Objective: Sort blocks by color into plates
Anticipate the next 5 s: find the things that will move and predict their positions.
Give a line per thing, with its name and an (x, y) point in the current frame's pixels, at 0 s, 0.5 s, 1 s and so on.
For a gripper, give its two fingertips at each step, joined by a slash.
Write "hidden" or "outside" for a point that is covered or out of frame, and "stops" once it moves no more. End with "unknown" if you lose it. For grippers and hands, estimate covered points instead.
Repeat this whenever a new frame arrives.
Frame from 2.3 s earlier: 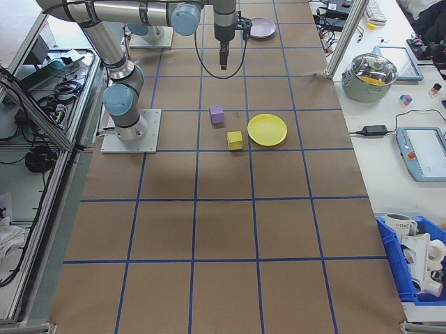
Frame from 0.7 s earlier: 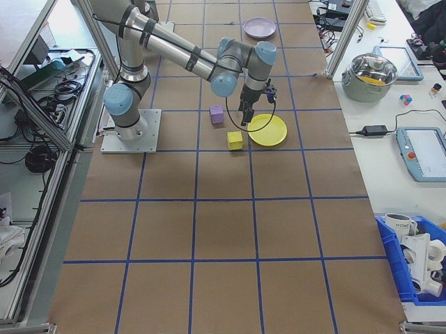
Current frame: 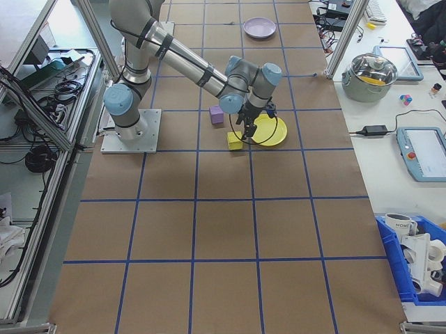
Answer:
yellow block: (235, 141) (235, 141) (235, 141) (246, 134) (261, 125) (263, 125) stops
robot's right gripper: (239, 126)/(243, 140) (237, 133)/(242, 148) (237, 142)/(237, 144) (239, 141)/(239, 143) (257, 130)/(258, 132) (267, 116)/(268, 121) (263, 115)/(269, 129) (255, 104)/(261, 119) (231, 94)/(237, 109) (218, 98)/(223, 113) (211, 104)/(214, 116)

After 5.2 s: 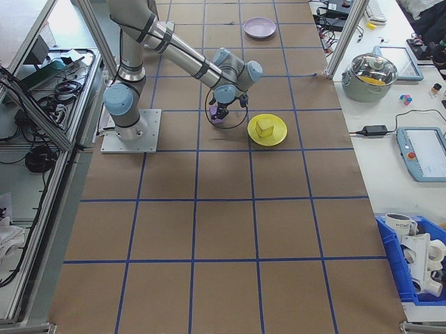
purple block: (217, 114) (221, 95) (226, 77) (229, 63) (230, 61) (232, 59) stops
robot's left gripper: outside outside outside outside outside outside outside outside outside/(245, 3) (240, 19)/(238, 30) (237, 37)/(233, 47)
robot's right gripper: (211, 113)/(211, 113) (214, 112)/(214, 112) (223, 87)/(223, 87) (226, 61)/(226, 61) (227, 57)/(227, 57) (229, 46)/(224, 59) (234, 45)/(228, 58) (242, 53)/(238, 67) (235, 66)/(236, 80) (232, 61)/(233, 75) (238, 58)/(239, 71)

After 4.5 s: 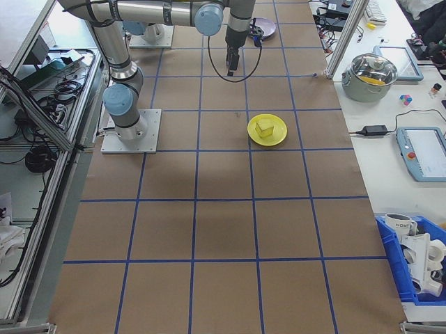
purple block: (232, 58) (232, 58) (232, 58) (232, 58) hidden hidden hidden hidden (254, 18) (257, 25) (257, 25)
robot's left gripper: (240, 19)/(238, 30) (237, 37)/(233, 47) (237, 47)/(233, 57) (235, 54)/(233, 59) (234, 57)/(234, 58) (233, 49)/(233, 50) (243, 18)/(243, 19) (253, 5)/(253, 6) (257, 13)/(257, 14) (259, 15)/(259, 21) (260, 14)/(261, 22)

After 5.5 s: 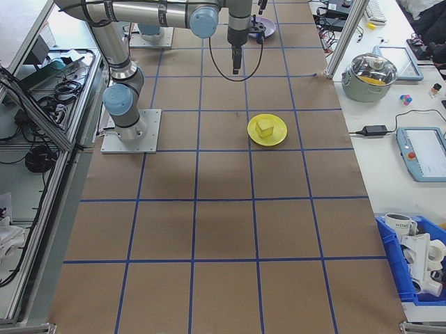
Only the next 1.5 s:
robot's left gripper: (262, 7)/(262, 15) outside outside outside

